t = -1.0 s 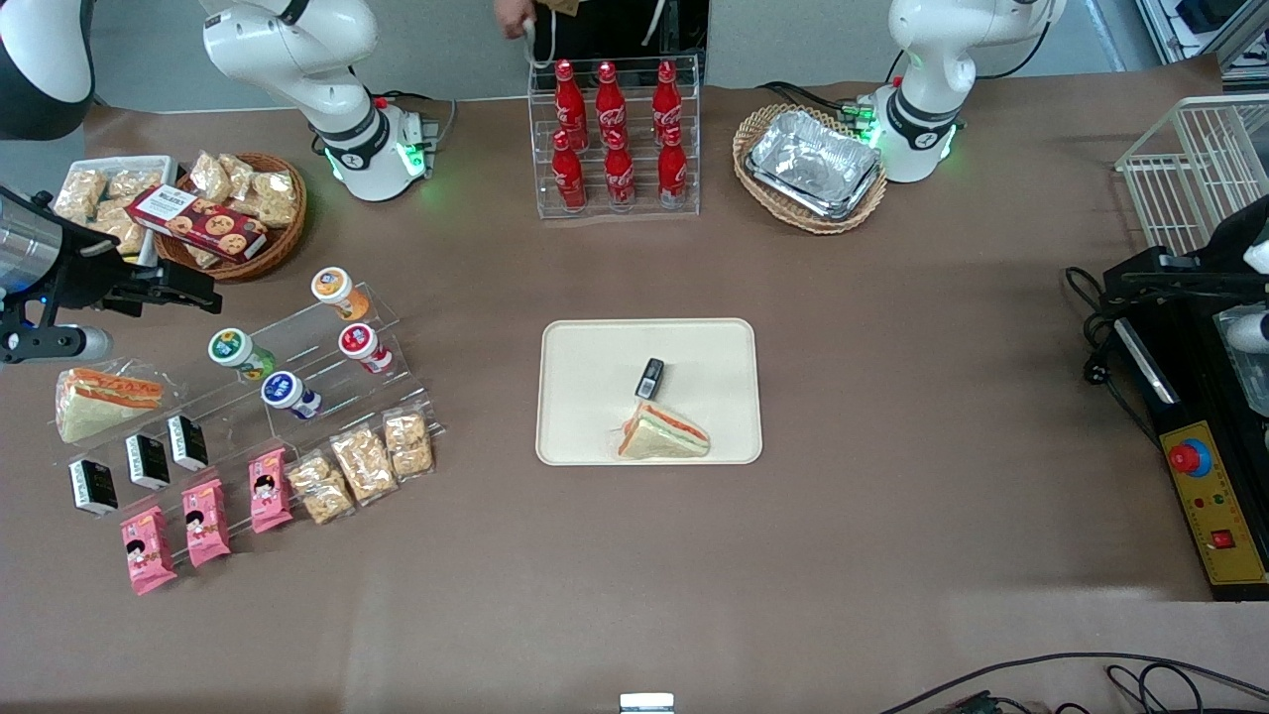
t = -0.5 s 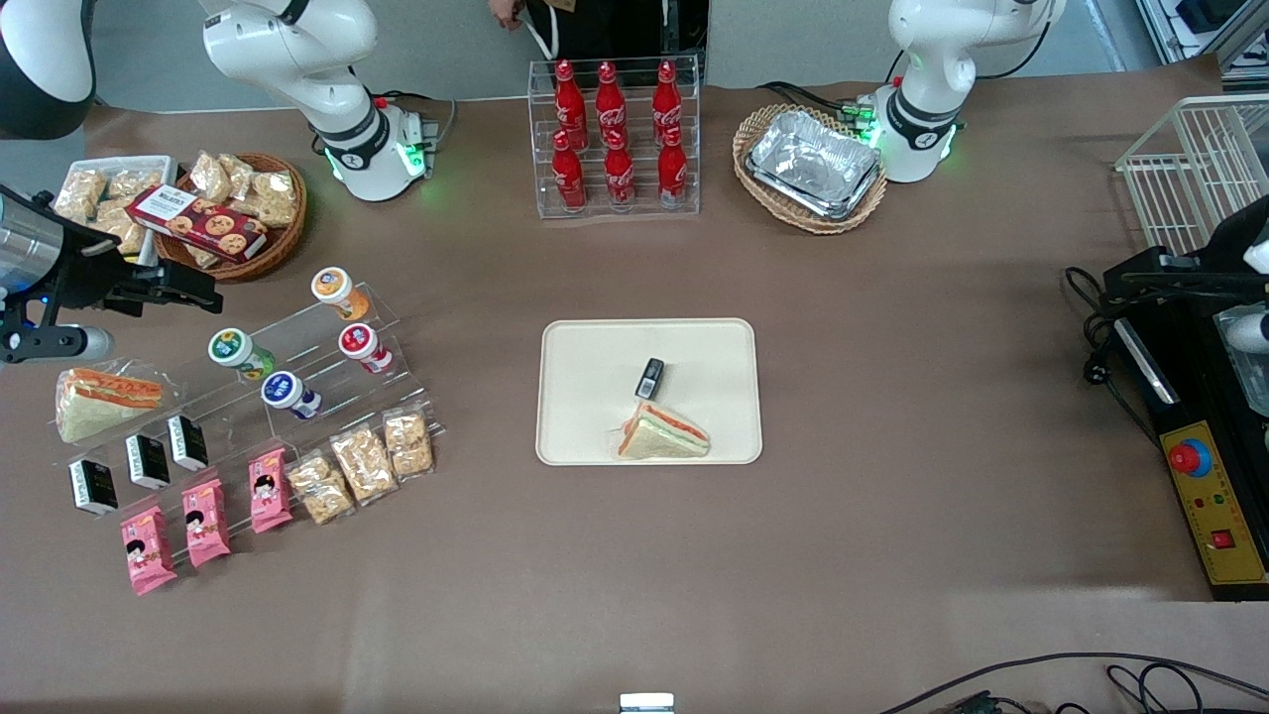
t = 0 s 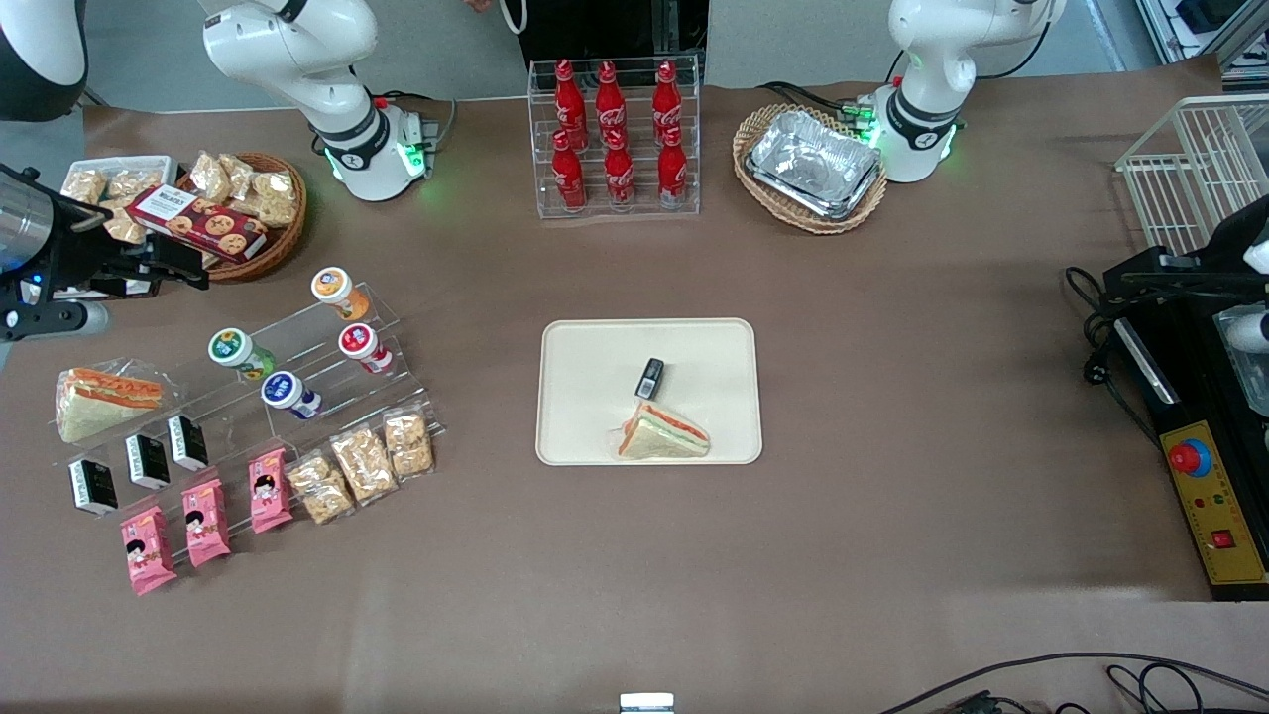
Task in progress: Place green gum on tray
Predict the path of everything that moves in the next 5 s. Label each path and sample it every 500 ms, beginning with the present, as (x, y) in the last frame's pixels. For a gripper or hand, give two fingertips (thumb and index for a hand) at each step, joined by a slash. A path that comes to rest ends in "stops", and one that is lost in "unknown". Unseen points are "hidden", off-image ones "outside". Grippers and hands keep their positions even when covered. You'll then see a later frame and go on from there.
green gum bottle: (240, 353) (240, 353) (240, 353) (240, 353) (240, 353) (240, 353) (230, 351) (220, 348) (251, 328) (311, 295) (359, 270)
bystander's hand: (486, 4)/(478, 12) (490, 18)/(482, 28) outside outside outside (438, 8)/(432, 18) outside outside outside outside outside
gripper: (131, 290)/(206, 282) (149, 293)/(220, 278) (159, 325)/(222, 308) (188, 338)/(247, 321) (203, 352)/(261, 335) (207, 358)/(263, 340) (220, 357)/(255, 345) (204, 354)/(239, 340) (161, 318)/(202, 303) (229, 269)/(273, 258) (349, 268)/(390, 259)

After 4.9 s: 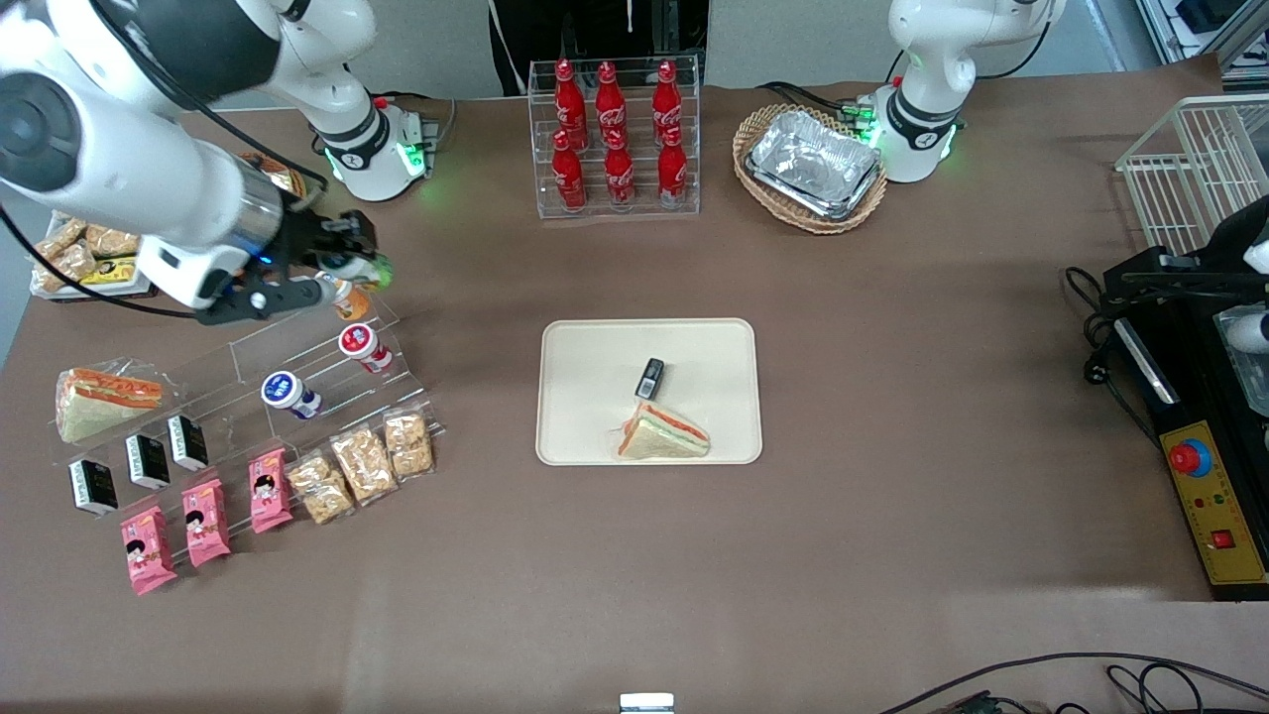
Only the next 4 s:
green gum bottle: (359, 270) hidden hidden hidden hidden hidden (571, 341) stops
gripper: (329, 261)/(371, 251) (456, 281)/(495, 275) (537, 303)/(572, 300) (557, 324)/(589, 322) (560, 338)/(591, 336) (549, 338)/(599, 337) (487, 341)/(542, 341) (349, 333)/(407, 324) (225, 335)/(289, 322)

